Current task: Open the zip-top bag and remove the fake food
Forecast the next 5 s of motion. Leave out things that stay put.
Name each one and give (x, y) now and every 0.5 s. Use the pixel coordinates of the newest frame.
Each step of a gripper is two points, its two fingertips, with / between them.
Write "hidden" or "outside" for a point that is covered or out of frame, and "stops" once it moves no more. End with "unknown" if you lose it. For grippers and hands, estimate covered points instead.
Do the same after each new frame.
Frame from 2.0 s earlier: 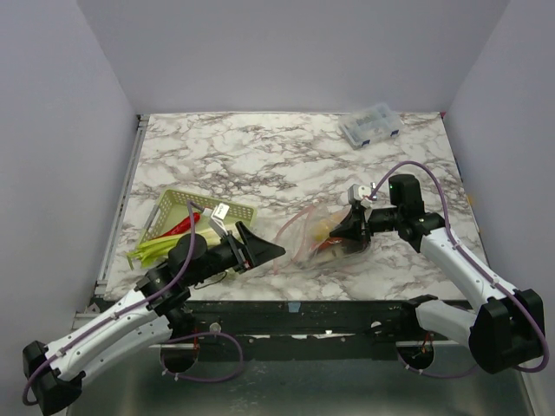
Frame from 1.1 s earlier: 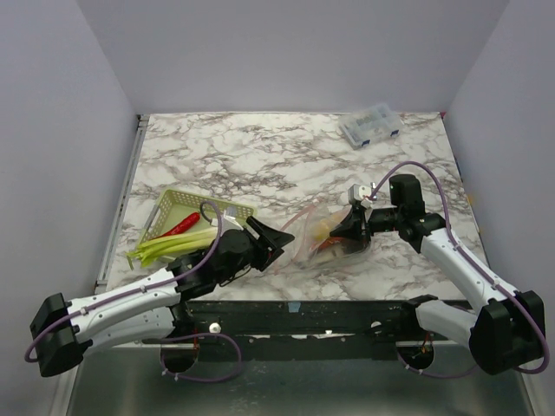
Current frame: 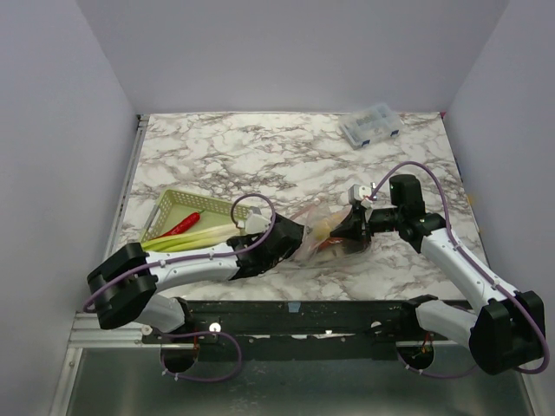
clear zip-top bag: (323, 237) (325, 236) (326, 237) (327, 237) (328, 236) (330, 234) (333, 232) (335, 231) (336, 231) (339, 235) (341, 237)
yellow fake mango: (324, 230) (326, 229) (327, 228) (329, 227) (331, 226) (334, 224) (338, 221) (341, 219) (341, 221) (342, 227) (343, 232)
red fake tomato: hidden hidden hidden hidden (365, 231) (369, 230) (371, 229) (374, 227) (376, 229) (377, 236) (378, 241)
robot's left gripper: (303, 241)/(309, 229) (310, 241)/(314, 233) (313, 241)/(316, 238) (314, 242)/(320, 235) (317, 235)/(326, 222) (317, 229)/(326, 217) (315, 228)/(325, 217) (317, 228)/(328, 218) (318, 229)/(330, 218) (321, 230)/(334, 218) (320, 233)/(334, 223)
robot's right gripper: (330, 233)/(330, 233) (330, 233)/(330, 233) (330, 233)/(330, 233) (331, 233)/(331, 232) (331, 233)/(331, 232) (335, 234)/(336, 224) (354, 217)/(361, 196) (361, 195)/(368, 192) (350, 211)/(355, 207) (343, 220)/(347, 216) (347, 209)/(355, 201)

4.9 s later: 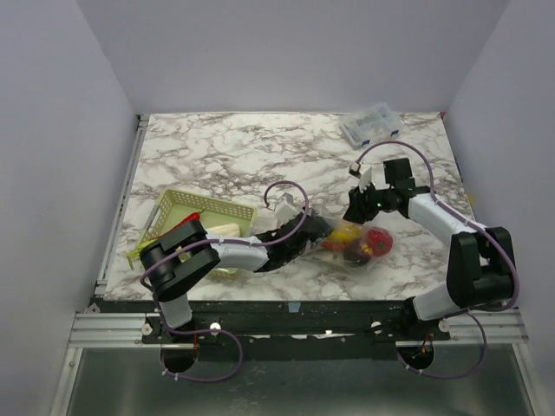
clear zip-top bag: (341, 237) (343, 237) (345, 239) (347, 242) (345, 242) (341, 241) (336, 240) (329, 237) (328, 237) stops
yellow fake mango: (343, 232) (343, 232) (345, 234) (345, 239) (342, 239) (334, 237) (325, 235) (318, 235) (316, 235) (315, 234) (312, 232)
dark purple fake fruit: (357, 252) (357, 252) (358, 253) (358, 256) (356, 257) (352, 257) (348, 257) (346, 255) (346, 255) (346, 253) (347, 249)
red fake tomato: (378, 241) (378, 241) (381, 245) (383, 252) (380, 254) (374, 251) (368, 247) (364, 243) (364, 242) stops
orange fake carrot: (336, 246) (336, 245) (339, 247) (340, 252) (339, 253) (333, 251) (328, 250) stops
pale grey fake fish: (334, 258) (334, 258) (336, 260) (338, 264) (336, 265) (331, 264) (326, 263) stops
robot's left gripper: (320, 233)/(334, 223) (320, 233)/(334, 223) (326, 233)/(341, 223) (328, 235)/(343, 226) (330, 236)/(341, 228) (320, 230)/(332, 224) (306, 228)/(319, 223) (296, 227)/(309, 223) (297, 228)/(309, 224) (297, 225)/(309, 220) (290, 225)/(302, 220)
robot's right gripper: (343, 218)/(348, 213) (364, 197)/(381, 184) (366, 223)/(376, 215) (357, 232)/(365, 223) (356, 232)/(364, 223) (353, 231)/(361, 222) (351, 224)/(359, 212) (349, 233)/(353, 207) (342, 247)/(343, 220) (339, 229)/(340, 228) (341, 224)/(341, 224)

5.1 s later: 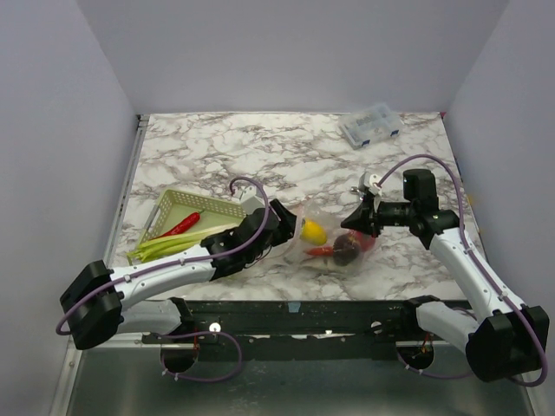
yellow fake mango: (311, 231) (305, 232) (294, 231) (275, 227) (253, 222) (230, 213) (211, 211) (206, 214) (202, 216) (200, 219) (200, 220)
dark purple fake fruit: (347, 249) (347, 248) (347, 248) (347, 248) (347, 248) (346, 247) (336, 238) (333, 236) stops
robot's left gripper: (289, 225)/(301, 220) (282, 228)/(295, 222) (273, 226)/(285, 221) (255, 225)/(267, 219) (230, 220)/(242, 213) (205, 213)/(218, 205) (188, 213)/(200, 203) (184, 213)/(195, 203) (184, 218)/(194, 207) (181, 219)/(194, 203) (185, 214)/(203, 197)

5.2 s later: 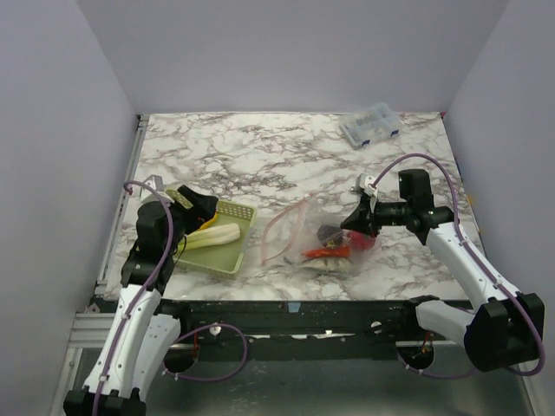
clear zip-top bag: (318, 237) (318, 240) (318, 241) (319, 242) (320, 242) (329, 239) (335, 236) (339, 234) (340, 233) stops
dark purple fake fruit: (330, 236) (329, 237) (328, 236) (328, 235) (328, 235) (329, 233) (335, 232) (341, 231) (343, 230) stops
red fake tomato: (362, 238) (362, 239) (362, 239) (362, 239) (362, 239) (363, 242) (368, 237) (373, 235) stops
orange fake carrot: (326, 252) (328, 253) (328, 252) (329, 252) (329, 252) (330, 251) (334, 249) (339, 246) stops
pale grey fake fish: (323, 263) (325, 265) (325, 265) (325, 265) (325, 265) (326, 263) (330, 260) (335, 257) stops
robot's left gripper: (195, 209)/(215, 197) (245, 227)/(259, 228) (273, 241)/(287, 246) (282, 231)/(288, 233) (296, 234)/(304, 237) (310, 234)/(320, 236) (315, 233)/(324, 235) (323, 232)/(333, 233) (320, 232)/(329, 233) (323, 229)/(333, 230) (327, 230)/(336, 233)
robot's right gripper: (341, 225)/(341, 225) (341, 231)/(341, 230) (341, 233)/(341, 232) (340, 235)/(340, 234) (340, 234)/(340, 234) (340, 233)/(341, 228) (349, 225)/(357, 209) (353, 222)/(359, 212) (363, 217)/(378, 198) (366, 213)/(377, 202) (364, 216)/(376, 205)

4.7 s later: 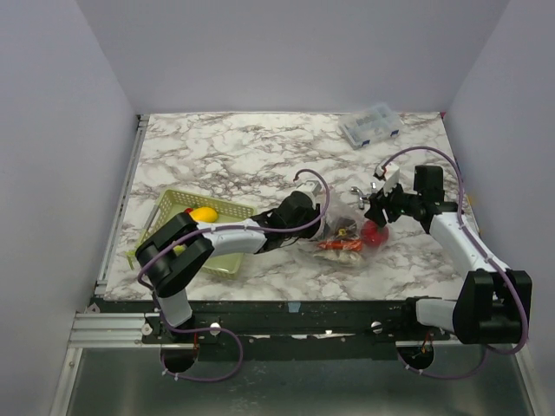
dark purple fake fruit: (344, 229) (348, 230) (349, 230) (350, 229) (350, 229) (350, 229) (350, 229) (347, 230) (339, 233) (332, 236) (327, 236)
red fake tomato: (375, 232) (375, 233) (375, 233) (375, 232) (376, 232) (376, 232) (376, 232) (374, 233) (367, 237) (361, 239) (360, 232)
orange fake carrot: (341, 245) (343, 246) (343, 246) (344, 245) (344, 244) (344, 244) (344, 244) (344, 245) (335, 247) (328, 248) (329, 246)
robot's left gripper: (322, 230)/(331, 232) (328, 233)/(338, 236) (331, 233)/(343, 239) (337, 231)/(351, 238) (333, 228)/(353, 236) (331, 224)/(352, 232) (329, 226)/(351, 233) (331, 227)/(347, 233) (323, 228)/(340, 234) (318, 229)/(334, 236) (313, 231)/(329, 238)
robot's right gripper: (365, 214)/(377, 203) (361, 218)/(373, 206) (359, 221)/(370, 209) (358, 223)/(369, 210) (356, 226)/(366, 214) (353, 228)/(362, 217) (353, 230)/(361, 219) (353, 230)/(361, 219) (350, 232)/(358, 220) (349, 228)/(349, 227) (356, 215)/(356, 215)

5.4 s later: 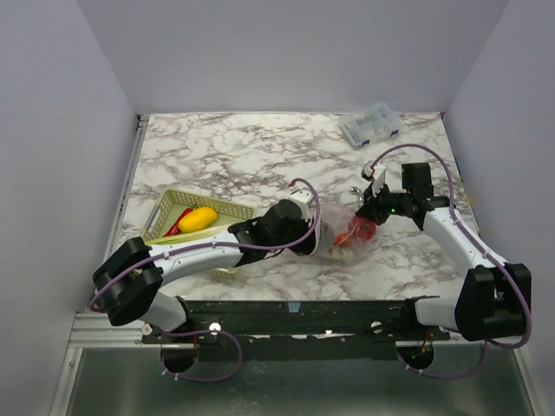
dark purple fake fruit: (321, 237) (310, 235) (298, 234) (281, 231) (255, 224) (228, 214) (198, 208) (177, 206) (172, 208) (172, 208) hidden
robot's left gripper: (307, 236)/(323, 243) (298, 236)/(314, 244) (286, 237)/(302, 245) (265, 234)/(282, 242) (239, 230)/(257, 235) (215, 223)/(233, 222) (187, 213)/(205, 205) (167, 216)/(183, 204) (163, 218)/(178, 206) (163, 218)/(179, 205) (161, 219)/(181, 202)

